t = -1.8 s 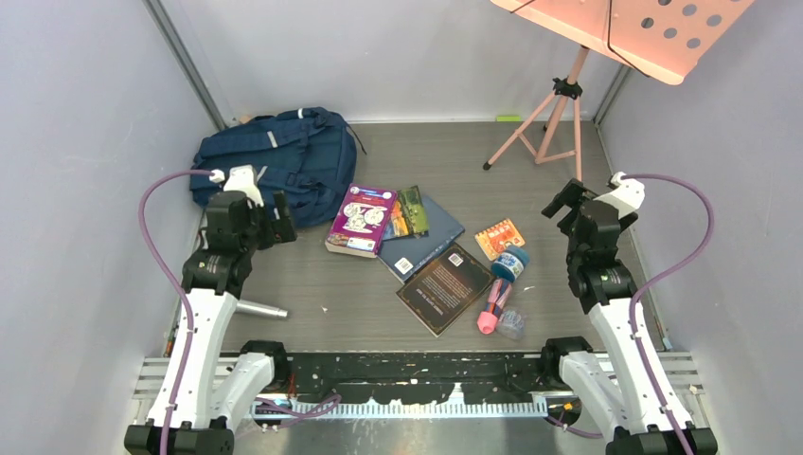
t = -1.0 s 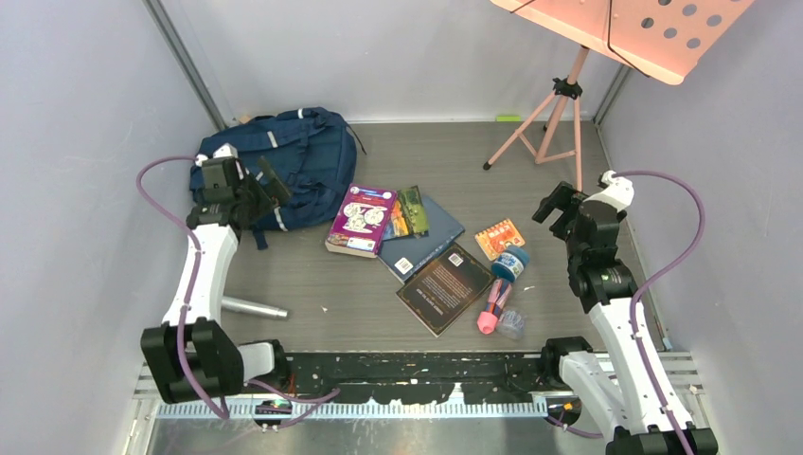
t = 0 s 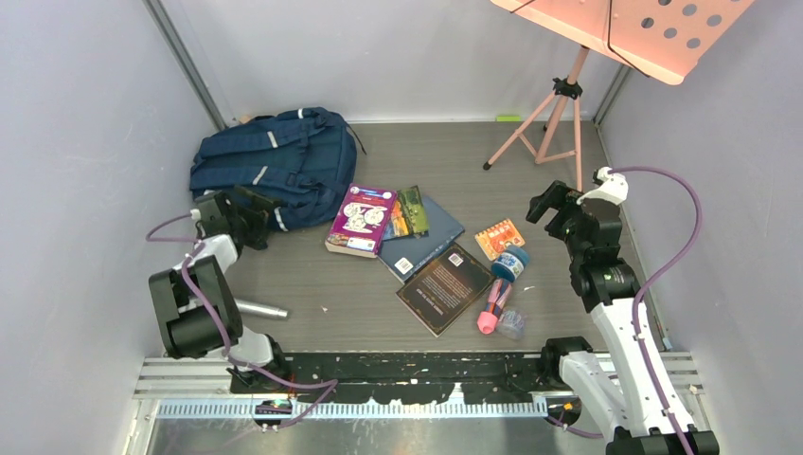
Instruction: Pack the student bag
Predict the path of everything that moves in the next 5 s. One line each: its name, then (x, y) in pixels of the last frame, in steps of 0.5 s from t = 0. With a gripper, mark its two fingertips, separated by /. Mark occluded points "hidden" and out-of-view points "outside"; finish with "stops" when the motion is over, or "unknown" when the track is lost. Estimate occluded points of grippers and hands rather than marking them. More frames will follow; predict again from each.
navy blue backpack: (275, 167) (275, 166) (289, 167) (313, 168) (331, 175) (335, 176) (336, 173) (340, 169) (357, 180) (373, 191) (385, 196)
purple paperback book: (361, 220) (361, 220) (362, 223) (364, 229) (363, 236) (363, 238) (363, 238) (363, 238) (361, 249) (360, 259) (358, 268)
robot's left gripper: (270, 230)/(279, 200) (275, 225)/(282, 202) (271, 185)/(271, 184) (291, 168)/(291, 167) (313, 176)/(313, 175) (313, 176)/(314, 176) (313, 177)/(314, 176) (321, 173)/(322, 172) (373, 180)/(375, 180) (415, 201)/(416, 201) (415, 228)/(443, 251)
robot's right gripper: (534, 200)/(569, 214) (532, 200)/(567, 213) (527, 201)/(561, 213) (504, 185)/(534, 198) (397, 222)/(428, 217) (358, 225)/(388, 209) (354, 218)/(377, 206) (373, 186)/(374, 186) (422, 170)/(423, 170) (454, 189)/(455, 189) (477, 197)/(512, 196)

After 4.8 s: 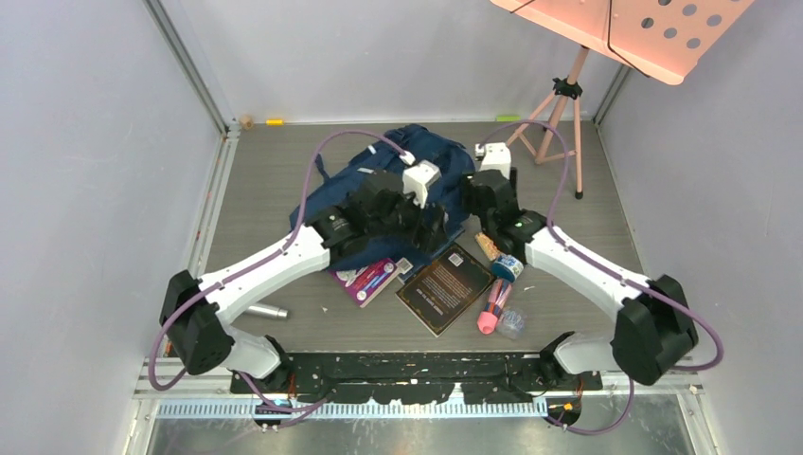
navy blue backpack: (385, 195) (386, 199) (386, 201) (384, 196) (386, 187) (401, 184) (430, 178) (458, 174) (438, 188) (439, 204) (434, 216)
Animal Farm book: hidden hidden hidden hidden hidden hidden hidden (420, 256) (410, 280) (407, 288) (404, 295)
robot's left gripper: (423, 220)/(447, 237) (359, 226)/(392, 249) (315, 234)/(351, 255) (343, 239)/(372, 267) (338, 236)/(367, 267) (349, 235)/(376, 264) (369, 213)/(370, 214) (385, 182)/(386, 184) (387, 199)/(389, 201) (391, 186)/(393, 187) (379, 227)/(381, 228)
robot's right gripper: (470, 193)/(497, 191) (469, 213)/(502, 223) (421, 242)/(447, 257) (420, 235)/(429, 240) (422, 207)/(422, 207) (425, 202)/(426, 202) (442, 190)/(443, 190) (460, 143)/(461, 143) (467, 146)/(468, 146) (480, 131)/(480, 131) (452, 164)/(452, 164)

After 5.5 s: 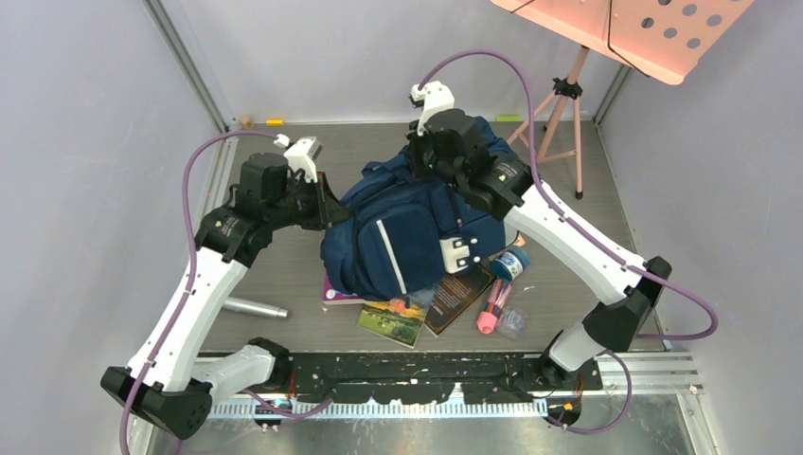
navy blue backpack: (415, 217) (402, 210) (377, 200) (376, 197) (374, 195) (373, 195) (369, 190) stops
robot's left gripper: (345, 211)/(347, 211) (327, 206)/(329, 206) (263, 203)/(305, 207) (337, 218)/(369, 240) (341, 224)/(370, 246) (343, 227)/(367, 244) (350, 225)/(351, 226) (347, 198)/(349, 199) (346, 206)/(348, 207) stops
robot's right gripper: (411, 152)/(412, 151) (415, 144)/(456, 135) (444, 192)/(485, 188) (441, 225)/(479, 223) (435, 237)/(469, 239) (432, 239)/(465, 241) (426, 246)/(455, 242) (415, 229)/(433, 229) (403, 214)/(411, 215) (396, 222)/(401, 222) (416, 218)/(420, 218)

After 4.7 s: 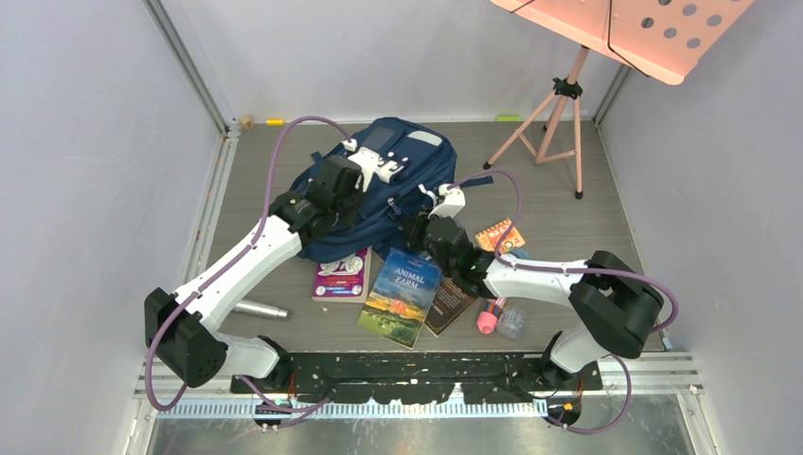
robot's right gripper: (404, 221)/(408, 221) (413, 218)/(421, 218) (400, 234)/(416, 232) (399, 235)/(411, 231) (398, 232)/(406, 228) (401, 228)/(401, 228) (393, 242)/(393, 242) (364, 259)/(364, 259) (346, 266)/(352, 263) (406, 226)/(437, 217) (402, 230)/(431, 217)

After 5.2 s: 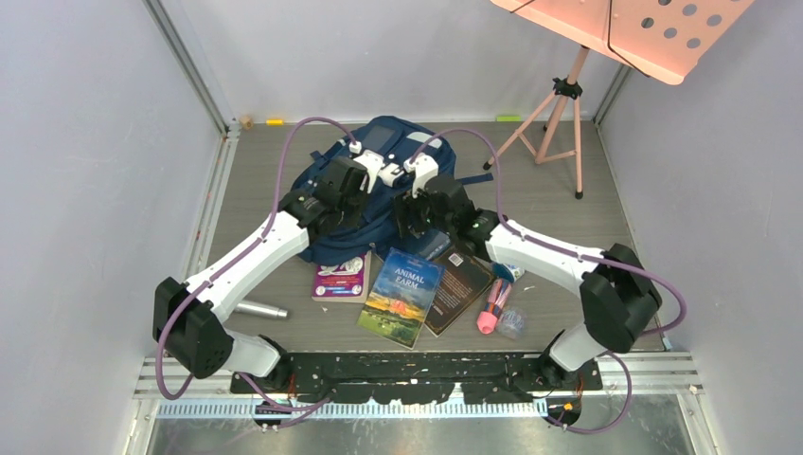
robot's left gripper: (351, 210)/(353, 211) (351, 210)/(352, 211) (337, 196)/(365, 209) (351, 240)/(377, 246) (366, 254)/(386, 254) (371, 246)/(386, 245) (372, 238)/(374, 238) (364, 240)/(366, 240) (340, 239)/(341, 239) (322, 242)/(323, 242) (327, 248)/(328, 248)
robot's right gripper: (391, 218)/(415, 205) (387, 221)/(402, 211) (392, 217)/(394, 216) (392, 209)/(396, 209) (398, 205)/(403, 205) (396, 203)/(401, 203) (397, 203)/(401, 202) (402, 202)/(406, 202) (412, 195)/(417, 195) (422, 198)/(427, 198) (423, 194)/(447, 195)

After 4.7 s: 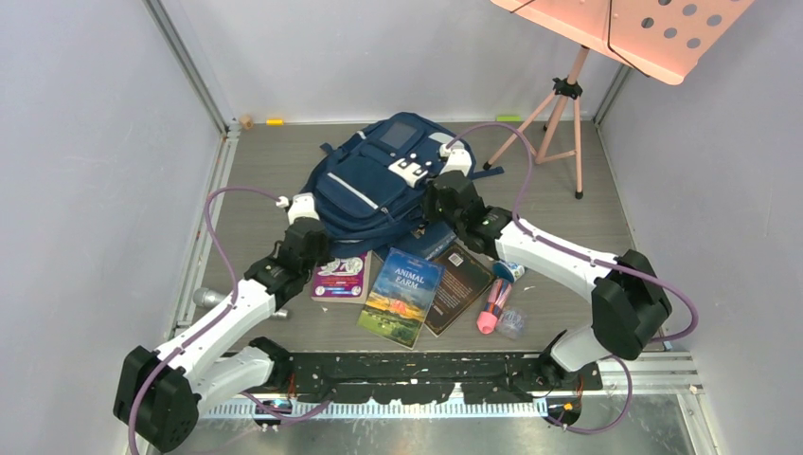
purple paperback book: (343, 265) (343, 265) (343, 265) (343, 265) (343, 265) (343, 265) (343, 265) (343, 265) (343, 265) (345, 273) (350, 285)
robot's left gripper: (322, 244)/(323, 244) (329, 249)/(330, 249) (330, 250)/(332, 250) (329, 249)/(330, 249) (311, 241)/(312, 241) (298, 230)/(299, 230) (300, 226)/(301, 226) (301, 227)/(302, 227) (302, 229)/(303, 229) (298, 228)/(299, 228) (292, 221)/(293, 221)
robot's right gripper: (424, 199)/(429, 199) (413, 200)/(440, 199) (383, 224)/(405, 219) (392, 227)/(393, 226) (399, 228)/(399, 227) (398, 225)/(398, 225) (371, 226)/(395, 211) (325, 238)/(341, 222) (327, 236)/(328, 235) (336, 236)/(336, 236) (348, 241)/(349, 241)

